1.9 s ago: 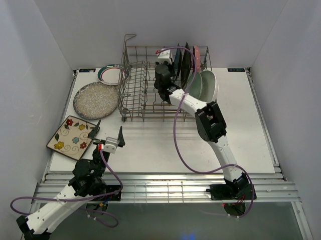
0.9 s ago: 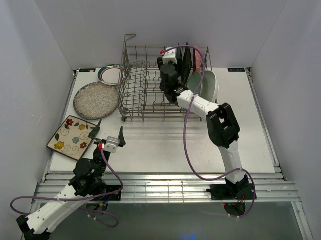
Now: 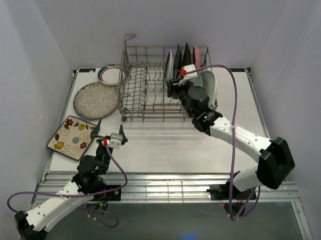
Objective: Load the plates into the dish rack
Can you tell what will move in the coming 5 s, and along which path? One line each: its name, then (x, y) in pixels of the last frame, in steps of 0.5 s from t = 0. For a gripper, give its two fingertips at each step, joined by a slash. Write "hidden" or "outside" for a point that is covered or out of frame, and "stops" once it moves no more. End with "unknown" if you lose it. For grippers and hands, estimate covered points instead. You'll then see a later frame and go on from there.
robot's left gripper: (102, 118)/(121, 124) (87, 116)/(107, 118) (85, 115)/(103, 118) (85, 117)/(101, 122) (88, 125)/(102, 132) (85, 127)/(98, 134) (83, 127)/(96, 134) (79, 126)/(92, 132) (81, 128)/(89, 133) (83, 131)/(83, 131) (87, 128)/(87, 128)
robot's right gripper: (167, 81)/(178, 78) (171, 95)/(188, 89) (181, 96)/(198, 92) (173, 103)/(189, 95) (178, 99)/(195, 94) (179, 100)/(196, 95) (180, 100)/(197, 95) (179, 100)/(196, 95) stops

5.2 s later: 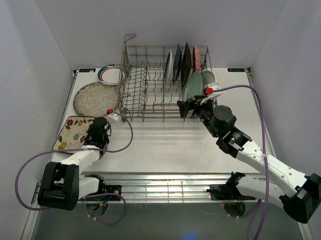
square floral plate: (75, 134) (79, 132) (83, 129) (84, 123) (79, 113) (79, 100) (81, 87) (98, 72) (112, 62) (125, 56) (138, 53)
robot's left gripper: (91, 125)/(91, 125) (95, 121)/(95, 121) (95, 118)/(95, 118) (98, 111)/(98, 111) (94, 102)/(94, 102) (92, 85)/(92, 85) (95, 68)/(95, 68) (100, 57)/(100, 57) (112, 47)/(112, 47) (122, 38)/(122, 38) (136, 37)/(136, 37)
robot's right gripper: (178, 101)/(194, 96) (176, 102)/(192, 97) (172, 102)/(187, 96) (168, 105)/(183, 98) (166, 106)/(180, 98) (165, 106)/(179, 98) (163, 108)/(176, 99) (158, 109)/(170, 100) (154, 112)/(164, 99) (149, 113)/(160, 100) (145, 115)/(158, 102)

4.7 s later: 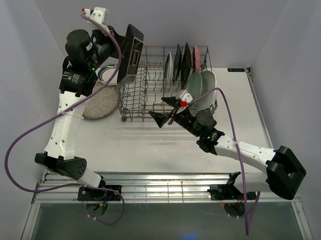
square floral plate: (130, 54) (142, 53) (139, 55) (140, 55) (140, 56) (139, 58) (138, 59) (142, 63) (153, 78) (159, 76) (161, 63)
robot's left gripper: (128, 37)/(128, 37) (140, 37)/(140, 37) (138, 40)/(138, 40) (138, 39)/(138, 39) (134, 39)/(134, 39) (131, 40)/(131, 40) (132, 42)/(132, 42) (132, 41)/(133, 41) (126, 31)/(143, 27) (110, 25)/(130, 23) (91, 58)/(114, 61)
robot's right gripper: (149, 111)/(161, 98) (143, 119)/(157, 107) (137, 119)/(149, 108) (134, 115)/(148, 103) (126, 93)/(144, 84) (135, 81)/(148, 76) (142, 74)/(144, 74) (146, 72)/(147, 72) (154, 75)/(155, 75) (159, 68)/(160, 68) (167, 50)/(168, 50)

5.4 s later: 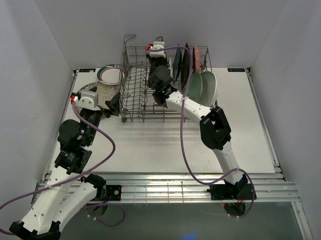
robot's left gripper: (97, 86)/(119, 91) (98, 90)/(119, 94) (100, 90)/(120, 94) (99, 90)/(120, 94) (101, 92)/(121, 96) (102, 93)/(122, 98) (103, 94)/(122, 98) stops
robot's right gripper: (164, 46)/(164, 46) (167, 42)/(167, 42) (167, 43)/(168, 43) (165, 45)/(166, 45) (166, 46)/(167, 46) (164, 51)/(164, 51) (162, 55)/(163, 55) (166, 48)/(170, 48) (160, 42)/(170, 43) (163, 25)/(171, 25) (161, 59)/(167, 58)

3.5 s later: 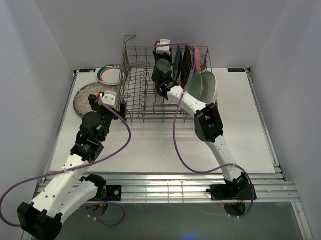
robot's right gripper: (165, 48)/(170, 48) (159, 41)/(169, 42) (164, 25)/(172, 25) (160, 61)/(167, 60) (161, 81)/(166, 80) (161, 83)/(166, 82) (161, 82)/(166, 82) (161, 81)/(166, 80) (163, 79)/(164, 79) (163, 77)/(164, 77) (161, 71)/(163, 71)

